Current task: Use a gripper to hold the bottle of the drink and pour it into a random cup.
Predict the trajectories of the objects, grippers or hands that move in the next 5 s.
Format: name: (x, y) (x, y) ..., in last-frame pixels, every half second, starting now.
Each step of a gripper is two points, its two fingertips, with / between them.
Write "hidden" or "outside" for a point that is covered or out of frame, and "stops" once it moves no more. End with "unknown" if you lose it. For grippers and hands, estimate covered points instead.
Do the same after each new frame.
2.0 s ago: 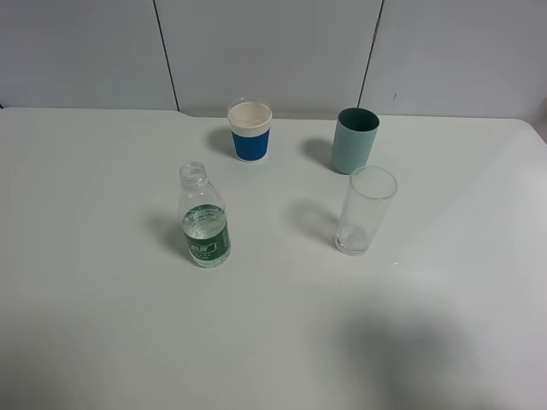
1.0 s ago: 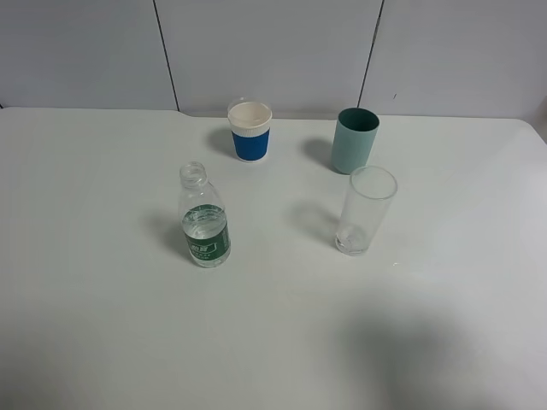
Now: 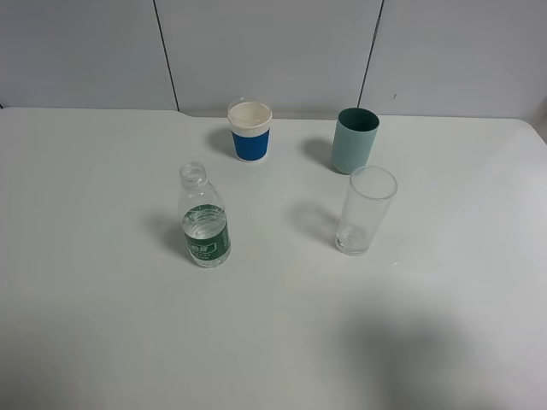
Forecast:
black robot gripper: outside outside outside outside outside (117, 294)/(75, 232) (134, 288)/(91, 229) (163, 277)/(120, 224) (193, 266)/(149, 219) (208, 260)/(164, 216) (222, 254)/(180, 214)

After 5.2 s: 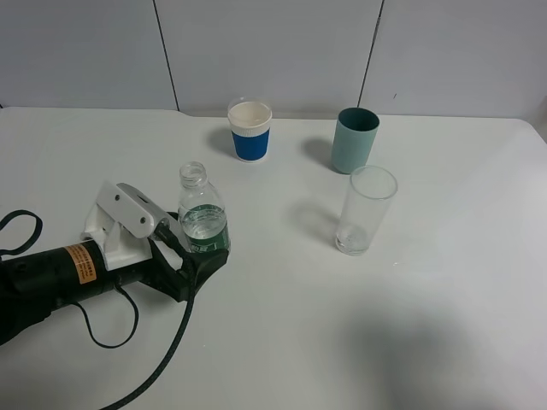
clear plastic bottle with green label: (203, 219) (203, 219) (203, 219) (203, 219) (203, 219) (206, 219) (206, 218) (205, 217) (191, 172) (169, 114) (161, 95)
black robot gripper: (228, 252)/(186, 213) (229, 249)/(187, 210) (230, 246)/(188, 208) (236, 245)/(192, 205) (245, 249)/(200, 206) (241, 245)/(204, 208) (236, 238)/(205, 208) (230, 231)/(207, 209) (217, 186)/(194, 170) (195, 123)/(173, 111) (189, 102)/(163, 91)

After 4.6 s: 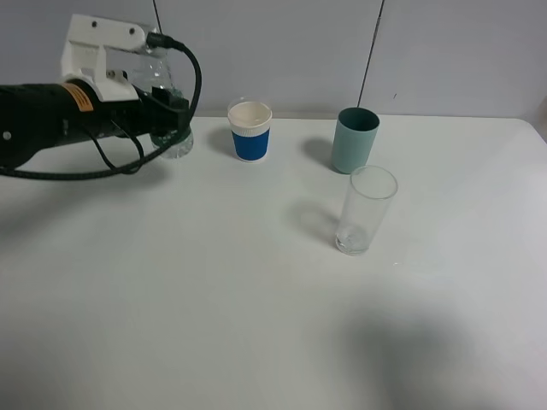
clear plastic bottle with green label: (162, 97) (161, 94) (160, 92) (157, 87) (156, 83) (166, 85) (184, 91) (192, 91) (194, 90) stops
black robot gripper: (188, 103)/(166, 92) (189, 101)/(162, 90) (190, 99)/(159, 88) (192, 98)/(158, 84) (198, 103)/(164, 78) (212, 114)/(180, 78) (226, 130)/(202, 82) (224, 134)/(210, 82) (222, 133)/(213, 81) (223, 134)/(218, 83) (218, 131)/(219, 80)

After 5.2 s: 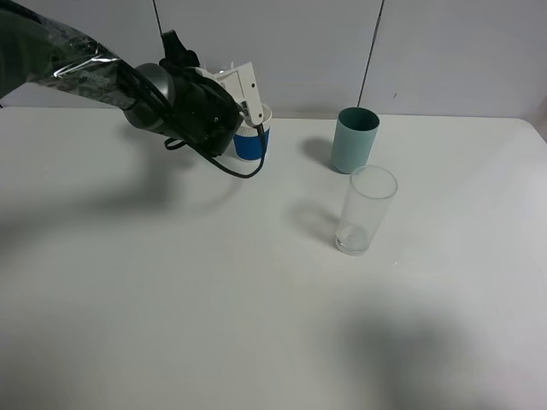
clear plastic bottle with green label: (196, 85) (194, 83) (193, 81) (192, 79) (191, 78) (190, 78) (186, 76) stops
black robot gripper: (215, 129)/(219, 78) (213, 126)/(218, 75) (210, 124)/(217, 73) (208, 121)/(216, 71) (207, 121)/(216, 70) (205, 120)/(215, 70) (201, 118)/(213, 69) (200, 118)/(213, 68) stops

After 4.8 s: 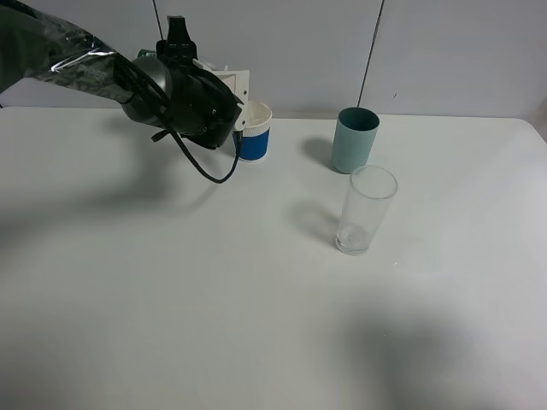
black robot gripper: (197, 116)/(214, 67) (196, 115)/(214, 67) (195, 114)/(214, 67) (194, 114)/(214, 67) (194, 114)/(214, 67) (192, 113)/(213, 66) (192, 112)/(213, 66) stops

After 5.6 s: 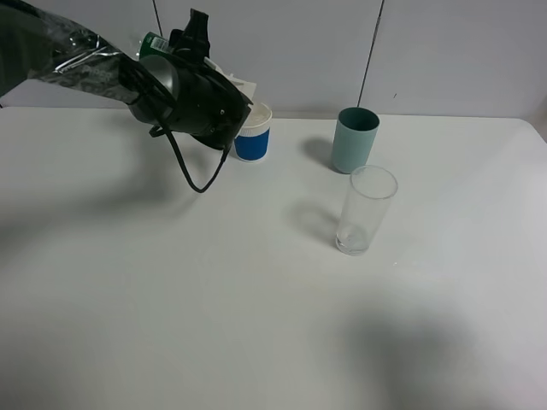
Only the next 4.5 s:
clear plastic bottle with green label: (187, 67) (185, 66) (186, 66) (188, 66) (203, 64) (207, 53) (207, 48) (196, 62) (167, 105) (154, 126)
black robot gripper: (192, 107)/(221, 65) (190, 106)/(220, 64) (190, 105)/(222, 64) (193, 105)/(224, 64) (216, 107)/(230, 60) (226, 84)/(220, 47) (231, 63)/(210, 41) (224, 71)/(195, 56) (198, 120)/(172, 102) (183, 138)/(160, 122)

